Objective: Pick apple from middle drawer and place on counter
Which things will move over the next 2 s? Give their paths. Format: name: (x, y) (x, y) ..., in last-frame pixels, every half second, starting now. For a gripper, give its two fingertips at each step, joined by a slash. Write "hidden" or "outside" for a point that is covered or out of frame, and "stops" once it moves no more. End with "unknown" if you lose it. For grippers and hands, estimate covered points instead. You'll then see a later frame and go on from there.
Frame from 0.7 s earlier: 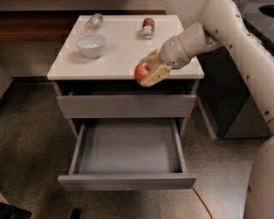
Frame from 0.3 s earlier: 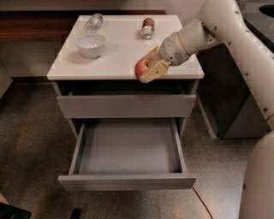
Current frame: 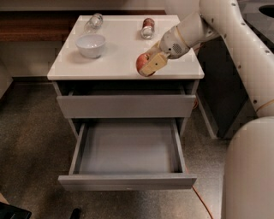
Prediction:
red apple: (147, 65) (151, 59) stops
robot gripper: (142, 73)/(142, 59) (146, 66)/(146, 55) stops

